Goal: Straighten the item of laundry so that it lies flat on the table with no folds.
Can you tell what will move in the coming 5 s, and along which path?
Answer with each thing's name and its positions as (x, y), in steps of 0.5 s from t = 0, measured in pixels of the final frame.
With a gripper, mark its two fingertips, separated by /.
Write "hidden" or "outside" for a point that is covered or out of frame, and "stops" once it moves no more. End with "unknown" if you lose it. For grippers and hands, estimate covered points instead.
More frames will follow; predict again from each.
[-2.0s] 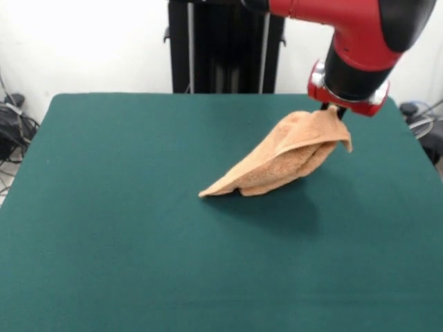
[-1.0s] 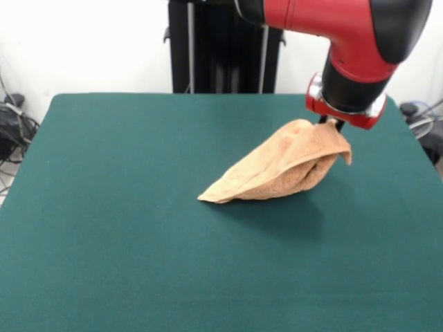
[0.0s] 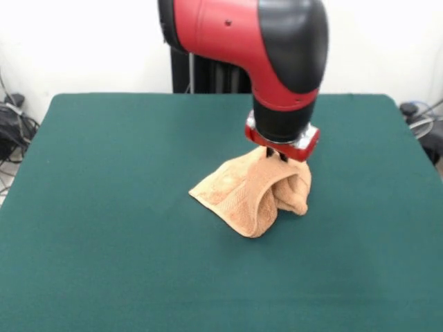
orange towel: (257, 188) (257, 188) (258, 187) (259, 187) (261, 185) (269, 179) stops
gripper: (278, 170)/(277, 170) (277, 170)/(276, 169) (278, 168)/(277, 168) (290, 171)/(268, 162) (295, 169)/(273, 161) (321, 152)/(297, 144) (322, 143)/(297, 135) (322, 142)/(297, 135) (330, 146)/(306, 139) (331, 149)/(308, 142) (328, 158)/(305, 151)

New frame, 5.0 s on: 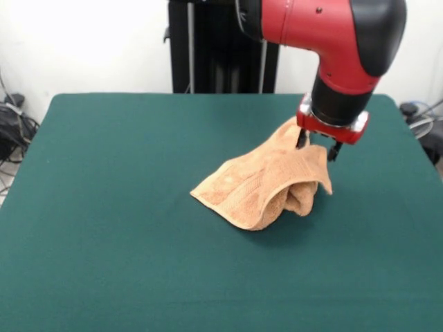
orange towel: (270, 178) (268, 177) (268, 177) (257, 184) (235, 191) (227, 187) (222, 184) (214, 182) (218, 179) (254, 165) (259, 147)
gripper: (328, 158)/(305, 151) (315, 167)/(301, 162) (307, 165)/(307, 165) (297, 166)/(297, 166) (272, 161)/(272, 161) (267, 152)/(267, 152) (250, 144)/(250, 144) (229, 148)/(229, 148) (242, 147)/(242, 147) (284, 136)/(284, 136) (288, 97)/(288, 97)

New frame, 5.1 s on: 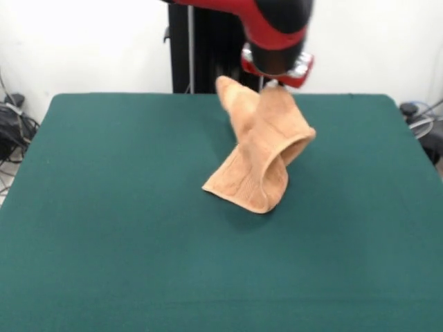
orange towel: (258, 144) (242, 144) (234, 144) (233, 147) (228, 145) (215, 136) (208, 136) (203, 145) (200, 152) (198, 158) (197, 159)
gripper: (277, 93)/(277, 93) (235, 92)/(235, 92) (221, 93)/(221, 93) (216, 103)/(216, 103) (208, 101)/(208, 101) (190, 85)/(190, 85) (178, 83)/(178, 83) (163, 95)/(163, 95) (154, 109)/(154, 109) (145, 123)/(145, 123) (141, 126)/(141, 126)

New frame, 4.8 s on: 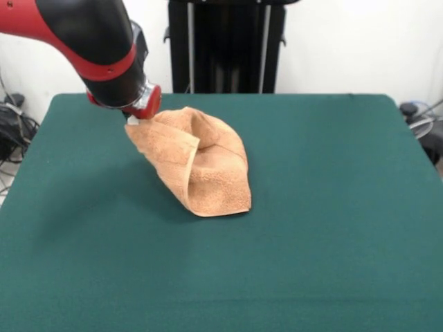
orange towel: (197, 159) (197, 160) (192, 165) (190, 169) (187, 172) (174, 169) (148, 160) (141, 157) (141, 157) (153, 163) (175, 156)
gripper: (140, 126)/(140, 126) (140, 126)/(140, 126) (124, 149)/(124, 149) (121, 165)/(121, 165) (115, 173)/(115, 173) (101, 151)/(101, 151) (83, 118)/(83, 118) (81, 112)/(81, 112) (84, 112)/(84, 112) (134, 115)/(134, 115) (198, 107)/(198, 107)

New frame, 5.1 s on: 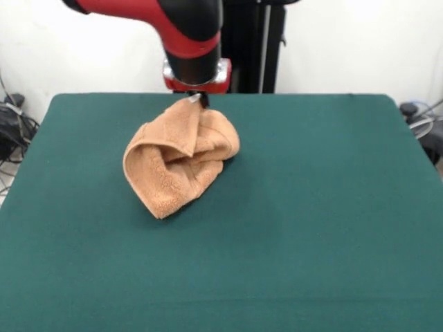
orange towel: (180, 154) (181, 151) (188, 147) (213, 148) (233, 152) (237, 154) (260, 164) (278, 167) (280, 168) (288, 172) (303, 177)
gripper: (203, 106)/(203, 106) (206, 105)/(206, 105) (217, 104)/(217, 104) (275, 120)/(275, 120) (305, 131)/(305, 131) (313, 133)/(313, 133) (338, 158)/(338, 158) (350, 160)/(350, 160) (352, 160)/(352, 160) (362, 159)/(362, 159) (379, 172)/(379, 172)

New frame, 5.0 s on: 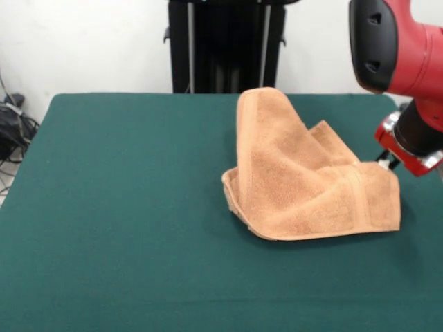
gripper: (379, 172)/(379, 172) (379, 173)/(379, 173) (379, 173)/(379, 173) (389, 181)/(371, 165) (389, 178)/(371, 162) (390, 146)/(370, 128) (347, 98)/(329, 79) (228, 98)/(214, 81) (188, 138)/(171, 124) (209, 151)/(191, 139) (230, 152)/(212, 142)

